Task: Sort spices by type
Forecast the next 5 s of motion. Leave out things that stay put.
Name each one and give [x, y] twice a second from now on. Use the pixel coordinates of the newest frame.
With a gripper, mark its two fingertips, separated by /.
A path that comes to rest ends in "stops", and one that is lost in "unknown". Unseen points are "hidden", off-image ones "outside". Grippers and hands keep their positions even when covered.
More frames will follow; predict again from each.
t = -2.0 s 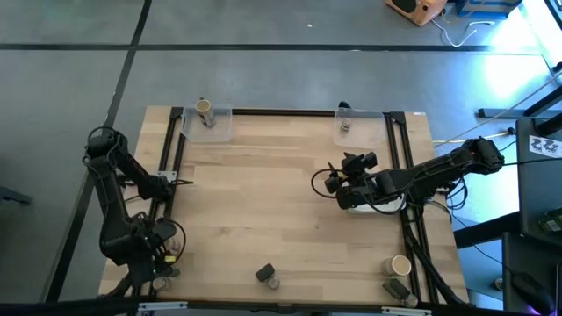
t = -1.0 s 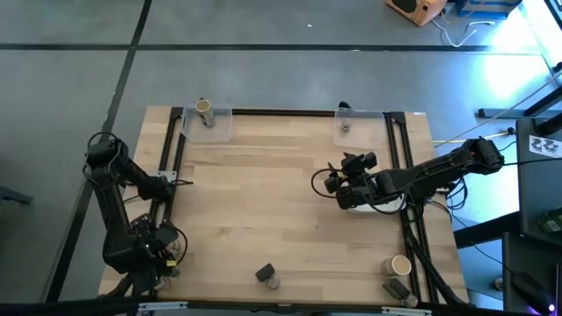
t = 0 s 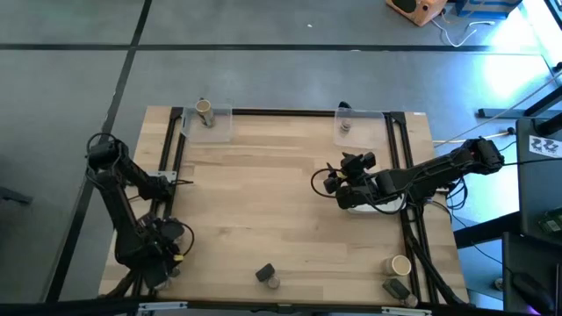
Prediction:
robot's left gripper: [166, 230]/[174, 244] [182, 218]/[191, 231] [203, 187]/[214, 199] [210, 144]/[223, 155] [209, 113]/[221, 123] [209, 109]/[221, 117] [212, 114]/[224, 121] stops

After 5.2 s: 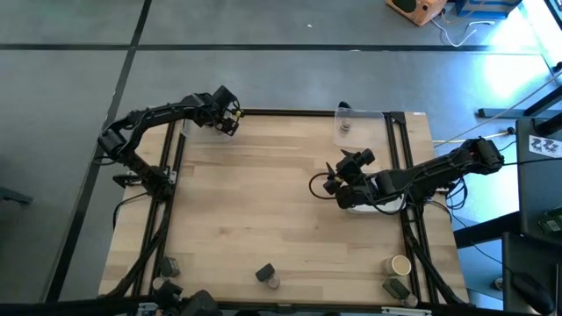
robot's left gripper: [212, 116]/[226, 124] [213, 118]/[226, 127] [214, 116]/[227, 126] [225, 120]/[236, 130] [224, 108]/[236, 118] [233, 110]/[244, 121] [252, 130]/[260, 143] [257, 170]/[263, 187] [242, 203]/[248, 220] [237, 228]/[241, 245] [235, 243]/[240, 260]
robot's right gripper: [327, 162]/[341, 150] [327, 163]/[341, 151] [327, 162]/[341, 151] [327, 162]/[341, 150] [327, 162]/[341, 150] [327, 162]/[341, 150] [326, 162]/[341, 150] [319, 170]/[332, 157] [298, 205]/[304, 189] [286, 243]/[284, 225] [278, 264]/[273, 245]

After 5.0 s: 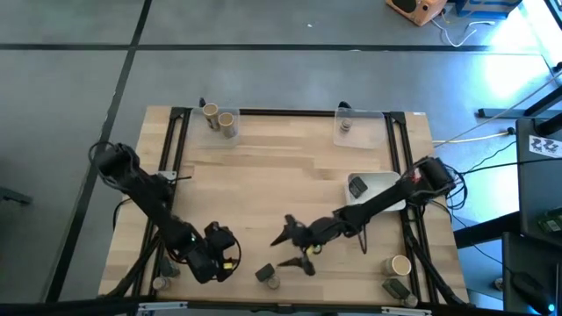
dark green spice tin: [265, 273] [265, 274] [263, 271] [260, 266] [260, 267] [261, 267] [262, 265] [264, 262] [266, 258] [269, 254] [271, 255]
robot's left gripper: [235, 244]/[241, 261] [238, 247]/[243, 263] [238, 246]/[243, 263] [242, 250]/[246, 268] [260, 250]/[257, 270] [261, 252]/[256, 271] [263, 253]/[256, 271] [263, 252]/[259, 269] [265, 250]/[262, 267] [268, 245]/[267, 262] [270, 247]/[269, 265]
robot's right gripper: [277, 266]/[271, 247] [268, 277]/[262, 258] [267, 276]/[261, 257] [266, 271]/[261, 252] [284, 268]/[280, 249] [293, 258]/[291, 240] [292, 258]/[291, 240] [291, 258]/[290, 240] [295, 256]/[293, 237] [289, 265]/[285, 245] [280, 262]/[274, 247]

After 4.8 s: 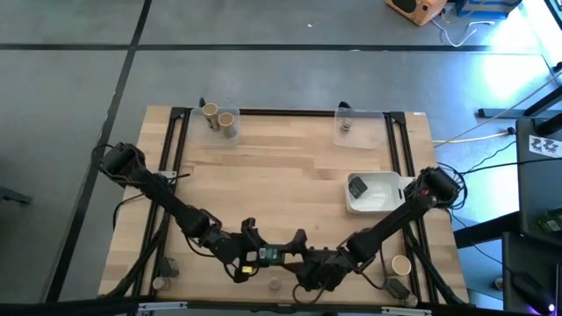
dark green spice tin: [271, 255] [271, 255] [274, 254] [298, 232] [321, 210] [340, 192] hidden hidden hidden hidden hidden
robot's left gripper: [270, 247]/[269, 265] [271, 247]/[269, 264] [274, 243]/[273, 260] [278, 231]/[277, 251] [256, 202]/[259, 223] [256, 204]/[260, 225] [256, 207]/[259, 227] stops
robot's right gripper: [283, 266]/[277, 250] [277, 259]/[272, 247] [277, 256]/[274, 249] [279, 248]/[277, 241] [302, 229]/[301, 221] [353, 195]/[357, 187] [366, 184]/[371, 179] [379, 188]/[385, 184] [367, 194]/[373, 190] [366, 192]/[373, 188] [363, 190]/[371, 184]

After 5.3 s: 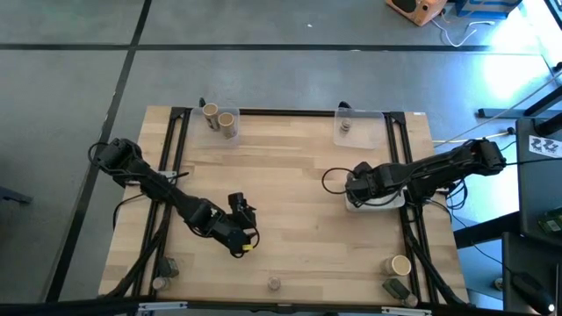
small spice jar: [274, 283] [274, 283] [274, 283] [274, 283] [274, 283] [275, 281] [279, 276] [282, 271] [290, 250] hidden hidden
robot's left gripper: [257, 210]/[259, 231] [257, 210]/[259, 231] [270, 224]/[270, 246] [275, 260]/[271, 284] [268, 275]/[266, 298] [270, 266]/[270, 287] [272, 260]/[274, 282] [273, 258]/[275, 279] [276, 253]/[277, 275] [271, 229]/[270, 249] [263, 206]/[262, 226]
robot's right gripper: [362, 189]/[374, 181] [352, 193]/[363, 183] [325, 225]/[331, 209] [310, 250]/[313, 234] [293, 286]/[290, 267] [278, 291]/[274, 273] [277, 286]/[274, 269] [276, 281]/[274, 270] [285, 258]/[285, 245] [304, 192]/[308, 181] [328, 141]/[335, 133]

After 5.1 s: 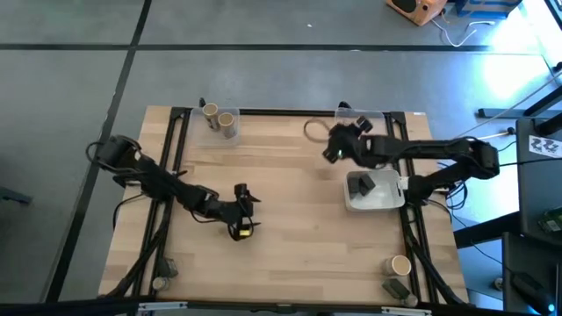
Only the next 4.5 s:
robot's left gripper: [262, 203]/[262, 223] [262, 194]/[261, 214] [262, 189]/[261, 208] [262, 189]/[261, 208] [262, 190]/[264, 209] [271, 211]/[268, 232] [239, 226]/[232, 246] [187, 240]/[177, 262] [172, 255]/[159, 275] [172, 256]/[164, 268]
robot's right gripper: [334, 134]/[342, 127] [341, 121]/[350, 118] [339, 128]/[348, 126] [337, 129]/[348, 125] [320, 137]/[331, 128] [301, 190]/[304, 175] [300, 214]/[300, 197] [297, 227]/[298, 210] [288, 233]/[289, 216] [288, 238]/[288, 221]

